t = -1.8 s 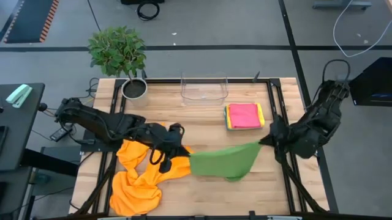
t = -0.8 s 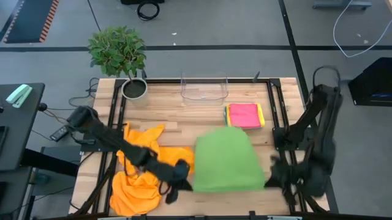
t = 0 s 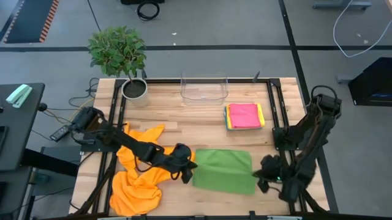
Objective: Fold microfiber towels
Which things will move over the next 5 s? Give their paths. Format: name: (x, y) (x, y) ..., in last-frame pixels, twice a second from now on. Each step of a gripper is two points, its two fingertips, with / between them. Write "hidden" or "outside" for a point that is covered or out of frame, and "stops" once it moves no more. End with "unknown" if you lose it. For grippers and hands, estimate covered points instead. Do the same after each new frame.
green microfiber towel: (224, 170) (222, 169) (222, 169) (222, 169) (222, 169) (223, 169) (224, 169) (224, 168) (228, 168) (232, 166) (236, 164)
orange microfiber towel: (152, 156) (152, 156) (152, 156) (152, 156) (152, 156) (152, 156) (152, 156) (152, 156) (153, 156) (152, 152) (151, 147)
robot's left gripper: (197, 166)/(197, 166) (195, 155)/(195, 155) (195, 149)/(197, 151) (198, 157)/(201, 160) (195, 170)/(197, 173) (195, 174)/(196, 176) (196, 172)/(197, 175) (198, 170)/(199, 172) (186, 172)/(186, 174) (165, 143)/(165, 143) (208, 157)/(208, 157)
robot's right gripper: (256, 172)/(256, 172) (249, 158)/(249, 158) (249, 154)/(254, 151) (248, 155)/(249, 154) (245, 159)/(249, 155) (247, 154)/(247, 154) (249, 149)/(251, 148) (247, 173)/(249, 171) (255, 183)/(255, 183) (267, 160)/(267, 160) (257, 175)/(257, 175)

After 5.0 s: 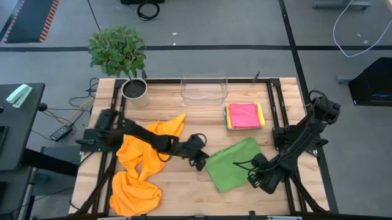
green microfiber towel: (236, 164) (235, 164) (231, 167) (227, 170) (228, 170) (229, 171) (230, 171) (229, 173) (223, 178) stops
robot's left gripper: (209, 157)/(209, 157) (208, 164)/(208, 164) (212, 167)/(212, 168) (203, 179)/(203, 179) (204, 177)/(204, 177) (202, 185)/(202, 185) (205, 172)/(206, 172) (205, 182)/(205, 182) (197, 193)/(197, 193) (209, 174)/(209, 174) (209, 171)/(209, 171)
robot's right gripper: (257, 175)/(257, 174) (261, 168)/(261, 168) (247, 160)/(247, 160) (234, 195)/(234, 195) (227, 201)/(227, 201) (228, 198)/(228, 198) (232, 205)/(232, 205) (234, 201)/(234, 201) (243, 183)/(243, 183) (240, 178)/(240, 177) (242, 170)/(242, 170)

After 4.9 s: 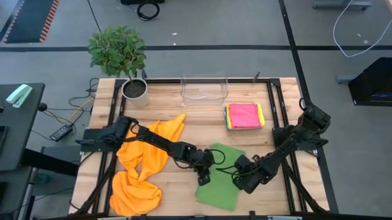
green microfiber towel: (221, 177) (222, 175) (223, 173) (223, 171) (222, 169) (222, 168) (222, 168) (222, 169) (222, 169) (222, 169) (212, 182)
robot's left gripper: (208, 172)/(208, 172) (215, 160)/(216, 160) (212, 152)/(212, 153) (203, 168)/(203, 168) (195, 187)/(194, 188) (200, 185)/(193, 188) (199, 186)/(195, 187) (198, 185)/(197, 185) (198, 185)/(197, 185) (198, 185)/(197, 186) (190, 203)/(190, 203)
robot's right gripper: (241, 172)/(241, 172) (244, 165)/(244, 164) (242, 167)/(242, 166) (239, 197)/(239, 197) (235, 206)/(235, 206) (233, 208)/(233, 207) (233, 209)/(233, 208) (231, 209)/(231, 204) (231, 205)/(231, 199) (230, 203)/(231, 199) (236, 213)/(236, 213)

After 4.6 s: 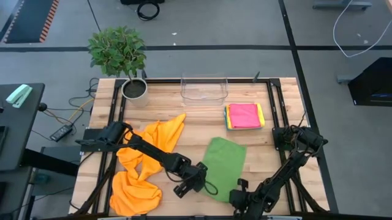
green microfiber towel: (222, 169) (209, 185) (206, 190) (206, 190) (206, 190) (206, 190) (207, 188) (206, 180) (205, 174) stops
robot's left gripper: (197, 187)/(197, 187) (190, 210)/(190, 210) (202, 200)/(202, 200) (202, 197)/(202, 197) (199, 199)/(199, 199) (198, 200)/(198, 200) (199, 200)/(199, 200) (203, 196)/(203, 196) (190, 167)/(190, 167) (189, 168)/(189, 169) (185, 167)/(187, 170)
robot's right gripper: (231, 203)/(232, 202) (238, 216)/(238, 216) (237, 212)/(237, 209) outside outside outside (226, 217)/(226, 217) (229, 185)/(229, 184) (219, 161)/(219, 161) (216, 150)/(218, 147) (222, 172)/(222, 172)

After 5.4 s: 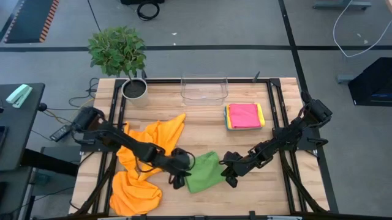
robot's left gripper: (191, 168)/(191, 174) (189, 167)/(189, 174) (188, 170)/(189, 172) (192, 170)/(192, 170) (184, 165)/(184, 166) (180, 163)/(181, 165) (193, 181)/(193, 181) (188, 185)/(189, 185) (182, 178)/(184, 180) (177, 172)/(184, 175) (181, 169)/(188, 172)
robot's right gripper: (221, 175)/(222, 175) (221, 174)/(221, 174) (222, 176)/(222, 176) (223, 177)/(223, 177) (222, 177)/(223, 177) (212, 158)/(213, 158) (212, 152)/(212, 151) (213, 146)/(213, 146) (218, 156)/(218, 155) (215, 166)/(219, 161) (211, 163)/(217, 159)

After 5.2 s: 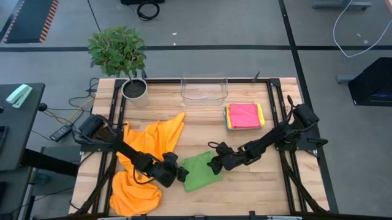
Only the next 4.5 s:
green microfiber towel: (201, 171) (206, 168) (222, 152) (238, 124) (246, 113) stops
robot's left gripper: (182, 168)/(188, 170) (188, 168)/(189, 168) (212, 153)/(212, 153) (233, 122)/(233, 122) (235, 108)/(236, 108) (233, 111)/(233, 111) (226, 107)/(230, 110) (235, 117)/(238, 120) (234, 121)/(234, 121) (226, 116)/(226, 116)
robot's right gripper: (208, 165)/(213, 161) (211, 163)/(211, 163) (234, 149)/(234, 149) (257, 121)/(257, 121) (258, 110)/(258, 110) (257, 108)/(257, 108) (256, 110)/(257, 110) (259, 109)/(262, 108) (258, 108)/(259, 108) (256, 105)/(256, 105)

